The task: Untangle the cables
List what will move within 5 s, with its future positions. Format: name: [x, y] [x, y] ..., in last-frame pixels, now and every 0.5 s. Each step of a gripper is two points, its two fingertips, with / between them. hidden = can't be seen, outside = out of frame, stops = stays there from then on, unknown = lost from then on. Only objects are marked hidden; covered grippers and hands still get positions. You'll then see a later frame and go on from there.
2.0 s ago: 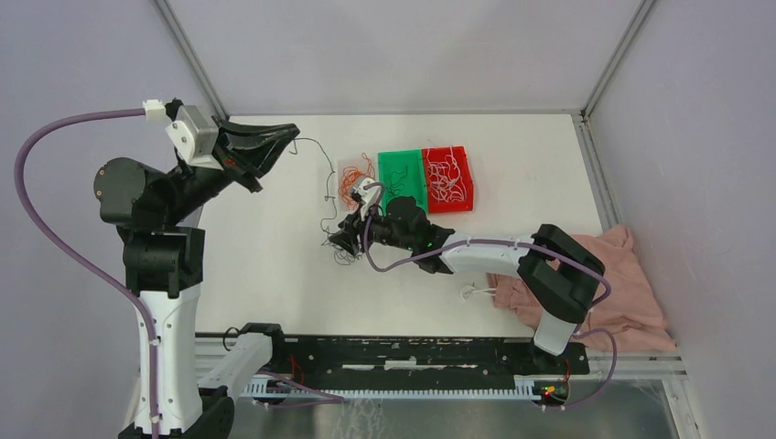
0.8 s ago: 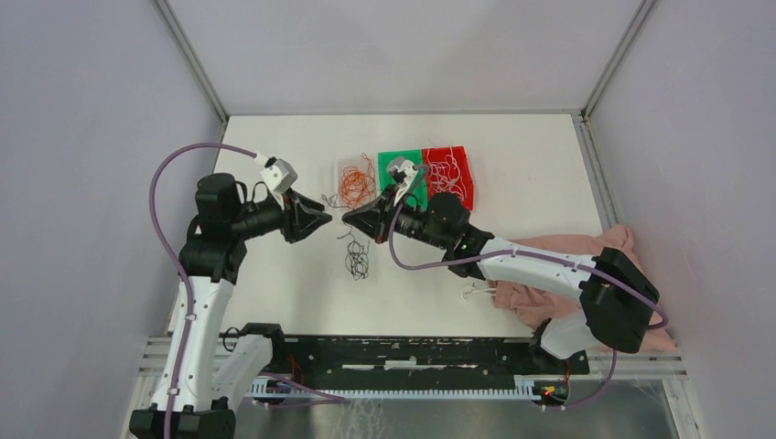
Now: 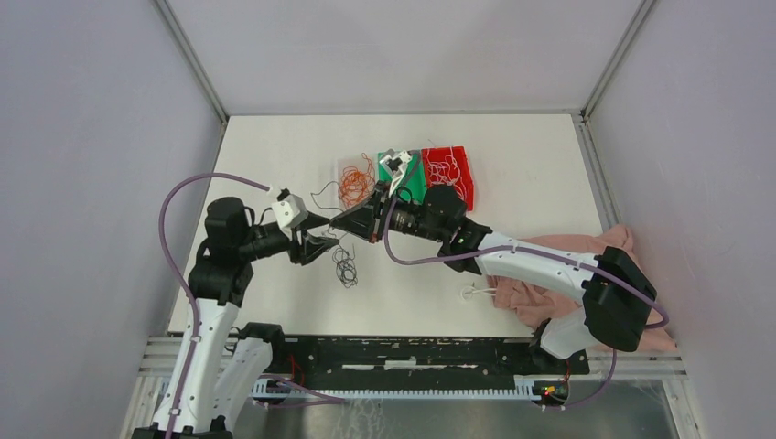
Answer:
thin black cable: [336, 228] [341, 241] [343, 246] [339, 240] [335, 234] [329, 223] [322, 205] [307, 191] [299, 185] [314, 196] [327, 204]
thin black cable: [346, 268] [350, 275] [353, 276] [352, 269] [351, 263] [351, 262] [353, 271] [360, 290] [365, 307] stops
robot's left gripper: [330, 221]/[339, 239] [342, 229]/[342, 229] [344, 226]/[344, 226] [343, 216]/[343, 216] [343, 210]/[343, 210] [344, 201]/[344, 201] [335, 168]/[335, 168] [326, 145]/[326, 145] [314, 117]/[314, 117] [340, 163]/[340, 163] [349, 176]/[349, 176]
robot's right gripper: [331, 222]/[331, 222] [323, 231]/[324, 229] [327, 234]/[330, 229] [353, 231]/[362, 215] [336, 237]/[342, 229] [318, 239]/[320, 235] [330, 257]/[331, 256] [334, 266]/[336, 265] [350, 273]/[360, 266] [358, 218]/[378, 192] [330, 221]/[349, 195]

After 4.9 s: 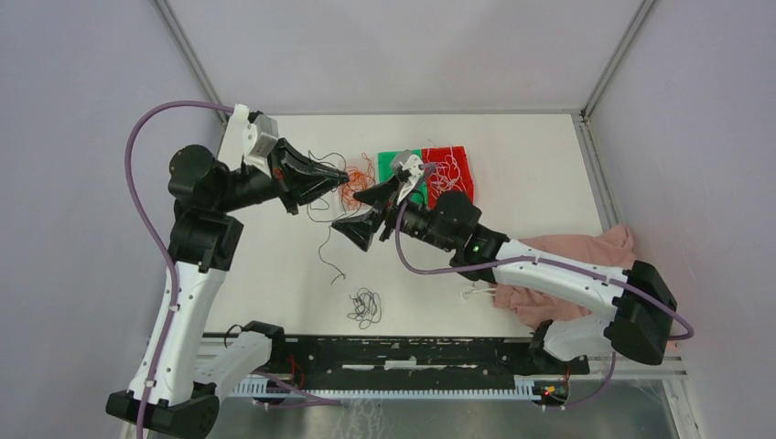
thin black cable: [327, 206] [332, 196] [346, 190] [347, 182] [347, 180] [336, 189] [327, 192] [327, 195] [325, 193] [330, 192] [366, 173]
robot's left gripper: [349, 175]/[349, 175] [349, 176]/[349, 176] [343, 160]/[343, 160] [348, 154]/[348, 154] [350, 156]/[350, 156] [352, 159]/[352, 159] [352, 158]/[352, 158] [349, 153]/[349, 153] [347, 149]/[347, 149] [348, 150]/[348, 150] [339, 148]/[355, 174]
robot's right gripper: [333, 222]/[352, 196] [330, 204]/[333, 200] [350, 187]/[350, 187] [351, 206]/[353, 202] [346, 197]/[349, 193] [351, 194]/[361, 188] [346, 192]/[350, 184] [373, 197]/[382, 188] [355, 201]/[353, 186] [344, 192]/[342, 181] [361, 157]/[361, 157]

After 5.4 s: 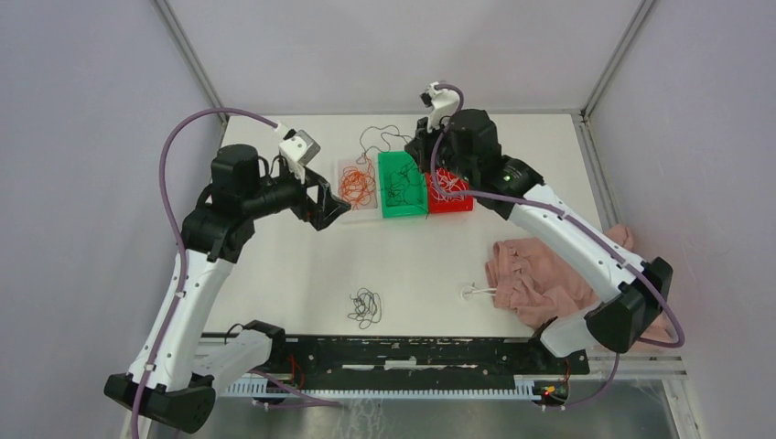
thin black cable: [393, 159] [400, 176] [405, 186] [395, 181] [390, 176] [352, 158] [353, 180] [358, 197] [371, 192] [378, 185] [383, 171]
robot's left gripper: [325, 180]/[350, 204] [301, 171]/[330, 189] [296, 165]/[325, 182] [295, 165]/[324, 182] [311, 156]/[335, 183] [363, 144]/[380, 186] [367, 158]/[382, 195] [359, 165]/[373, 197] [380, 188]/[380, 188] [392, 185]/[392, 185] [410, 154]/[410, 154]
robot's right gripper: [408, 146]/[408, 146] [425, 159]/[425, 159] [425, 164]/[425, 164] [405, 145]/[405, 145] [401, 154]/[401, 154] [369, 150]/[369, 150] [358, 178]/[358, 178] [371, 185]/[371, 185] [382, 193]/[382, 193] [402, 195]/[420, 183] [386, 191]/[394, 174]

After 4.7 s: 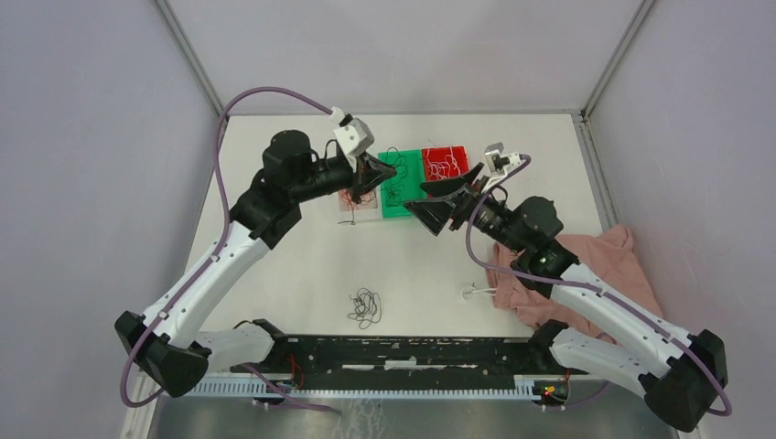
thin black cable: [381, 182] [385, 165] [388, 155] [392, 153] [398, 169] [399, 182] stops
robot's left gripper: [397, 171]/[397, 171] [412, 150]/[412, 150] [409, 145]/[409, 145] [398, 140]/[405, 148] [367, 143]/[395, 167] [325, 152]/[355, 169] [307, 159]/[337, 173] [310, 158]/[339, 173] [306, 157]/[335, 171] [308, 163]/[336, 177] [308, 174]/[334, 194]
robot's right gripper: [405, 201]/[420, 184] [368, 193]/[373, 173] [362, 170]/[363, 162] [379, 160]/[379, 160] [397, 160]/[397, 160] [403, 174]/[403, 174] [403, 176]/[403, 176] [402, 183]/[418, 181] [395, 170]/[398, 170] [397, 175]/[402, 174] [377, 229]/[395, 214]

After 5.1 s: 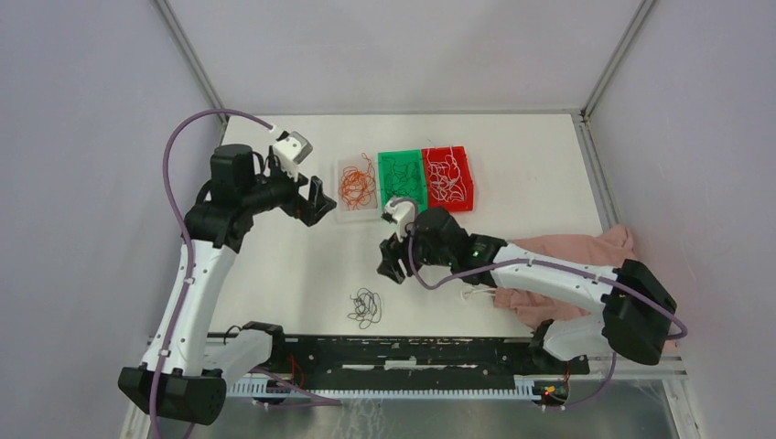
thin black cable: [365, 307] [365, 307] [367, 293] [357, 268] [353, 273] [349, 284] [356, 319] [354, 325] stops
robot's left gripper: [309, 181]/[335, 202] [312, 193]/[335, 218] [312, 196]/[335, 221] [328, 229]/[341, 256] [335, 235]/[343, 256] [337, 244]/[339, 249] [331, 226]/[332, 229] [330, 231]/[332, 235] [328, 233]/[332, 240] stops
robot's right gripper: [379, 268]/[393, 252] [368, 292]/[376, 278] [365, 280]/[365, 280] [354, 243]/[354, 243] [349, 250]/[349, 250] [342, 250]/[342, 250] [328, 259]/[330, 256] [356, 286]/[364, 272] [378, 320]/[385, 307] [375, 322]/[384, 307] [368, 317]/[373, 311]

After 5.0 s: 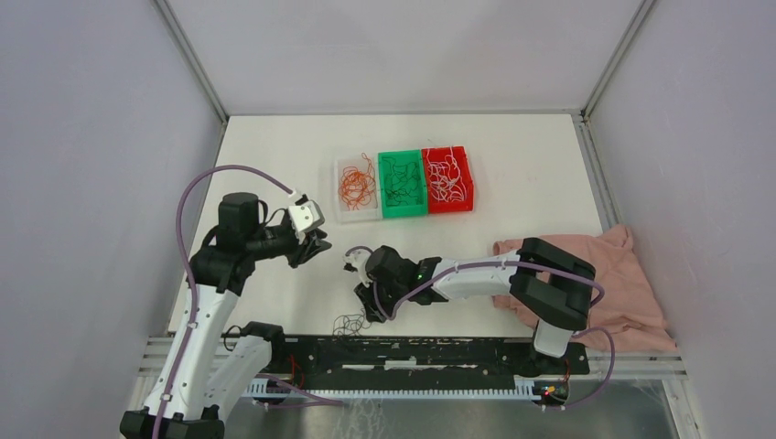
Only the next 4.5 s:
thin black cable: [349, 326] [348, 314] [340, 297] [335, 293] [352, 235] [394, 171] [401, 177] [401, 188] stops
robot's left gripper: [327, 235]/[331, 244] [330, 236]/[335, 250] [335, 242]/[338, 251] [336, 257]/[338, 265] [329, 238]/[340, 274] [324, 224]/[341, 254] [320, 220]/[340, 246] [312, 208]/[336, 230] [298, 200]/[325, 216] [285, 180]/[315, 190]
robot's right gripper: [368, 318]/[373, 312] [358, 268]/[358, 268] [339, 260]/[339, 260] [341, 264]/[341, 264] [364, 207]/[364, 207] [406, 133]/[406, 133] [409, 142]/[409, 142] [403, 178]/[403, 178] [393, 182]/[404, 175] [420, 146]/[455, 135]

